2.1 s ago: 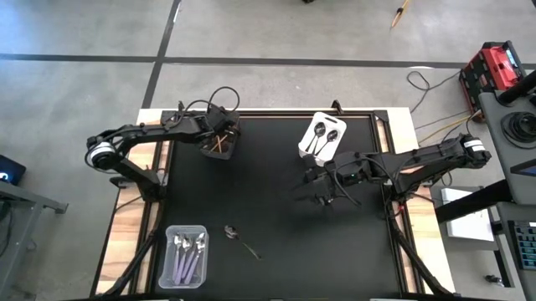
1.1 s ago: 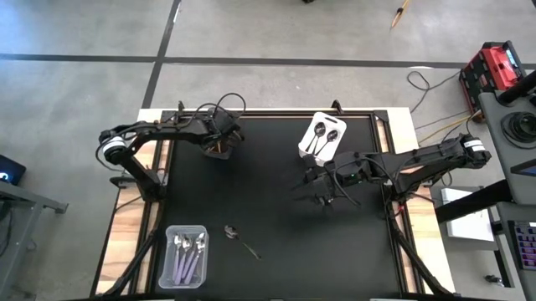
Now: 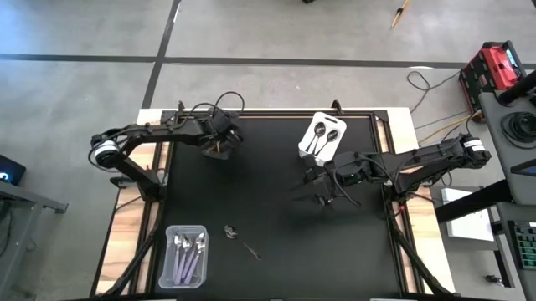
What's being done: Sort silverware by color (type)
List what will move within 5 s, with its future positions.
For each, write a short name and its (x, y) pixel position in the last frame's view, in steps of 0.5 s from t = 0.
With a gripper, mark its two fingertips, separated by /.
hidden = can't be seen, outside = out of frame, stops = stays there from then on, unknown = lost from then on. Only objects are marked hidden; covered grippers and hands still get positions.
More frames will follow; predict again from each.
left gripper: (226, 140)/(219, 135) (228, 144)/(222, 138) (228, 149)/(223, 143) (227, 158)/(222, 153) (225, 166)/(222, 163) (225, 176)/(222, 173) (220, 171)/(218, 169) (212, 161)/(209, 159) (213, 162)/(211, 160) (208, 168)/(207, 166) (207, 175)/(206, 172)
right gripper: (288, 190)/(293, 200) (288, 190)/(293, 200) (287, 188)/(292, 198) (286, 183)/(288, 193) (284, 179)/(285, 189) (263, 191)/(264, 200) (253, 205)/(256, 213) (244, 219)/(250, 227) (240, 228)/(246, 237) (240, 236)/(247, 242) (240, 244)/(249, 239)

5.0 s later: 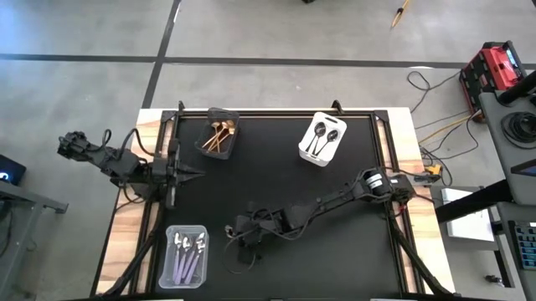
black metal spoon: (241, 242) (241, 242) (240, 242) (241, 241) (241, 240) (242, 239) (242, 236) (242, 232) (244, 219) (255, 171) (267, 136)
left gripper: (207, 175)/(206, 172) (204, 175)/(204, 173) (202, 175)/(201, 173) (201, 176)/(200, 173) (201, 176)/(200, 173) (201, 176)/(200, 173) (201, 176)/(200, 173) (201, 176)/(200, 173) (200, 175)/(200, 173) (198, 174)/(197, 172) (195, 173)/(194, 171)
right gripper: (240, 244)/(249, 239) (241, 244)/(247, 241) (242, 245)/(246, 242) (242, 244)/(246, 242) (243, 244)/(246, 241) (243, 243)/(247, 240) (244, 240)/(247, 238) (244, 236)/(247, 234) (246, 224)/(249, 221) (255, 175)/(259, 173) (266, 140)/(270, 138)

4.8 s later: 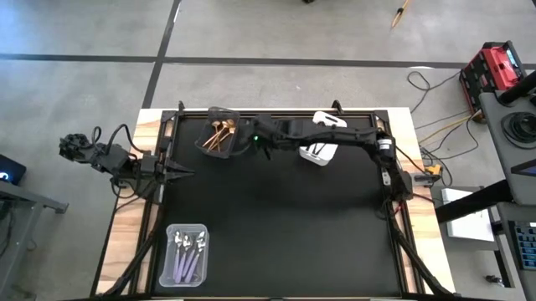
black metal spoon: (262, 143) (275, 128) (293, 121) (300, 119) (307, 117) (312, 122) (315, 129) (318, 136) stops
right gripper: (261, 146)/(265, 145) (274, 131)/(278, 130) (291, 124)/(296, 123) (298, 121)/(302, 121) (305, 120)/(309, 119) (310, 124)/(314, 123) (313, 131)/(317, 131) (315, 138)/(319, 139) stops

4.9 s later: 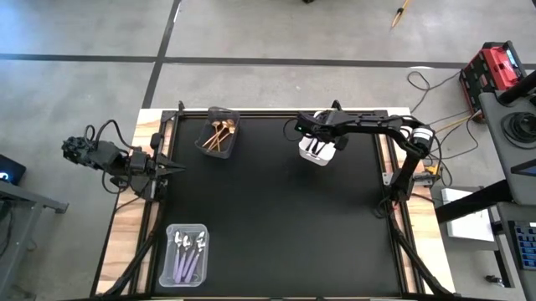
left gripper: (188, 170)/(187, 167) (188, 170)/(187, 167) (188, 170)/(187, 167) (188, 170)/(187, 167) (188, 170)/(187, 167) (188, 170)/(187, 167) (188, 170)/(187, 167) (190, 171)/(190, 169) (194, 173)/(193, 170) (198, 175)/(197, 172) (200, 173)/(199, 171)
right gripper: (317, 140)/(321, 141) (319, 143)/(323, 144) (319, 144)/(324, 145) (318, 145)/(325, 145) (317, 145)/(325, 145) (317, 145)/(325, 145) (316, 141)/(325, 142) (306, 152)/(315, 155) (294, 167)/(302, 172) (282, 182)/(289, 189) (285, 178)/(291, 187)

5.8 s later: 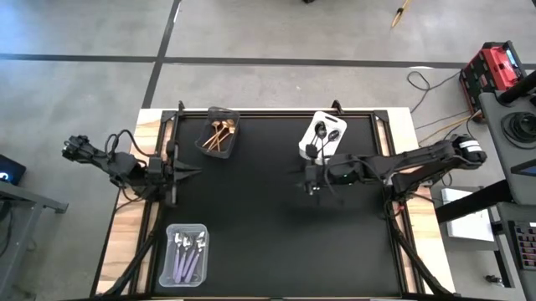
left gripper: (203, 171)/(202, 168) (206, 171)/(205, 168) (200, 169)/(199, 166) (199, 165)/(198, 163) (201, 162)/(199, 160) (202, 159)/(200, 156) (204, 164)/(203, 162) (207, 172)/(206, 169) (209, 180)/(209, 177) (210, 176)/(209, 173) (210, 173)/(209, 171)
right gripper: (288, 172)/(294, 185) (300, 169)/(309, 181) (308, 163)/(312, 172) (316, 159)/(317, 168) (324, 157)/(324, 166) (332, 154)/(330, 163) (336, 156)/(334, 164) (337, 158)/(336, 165) stops

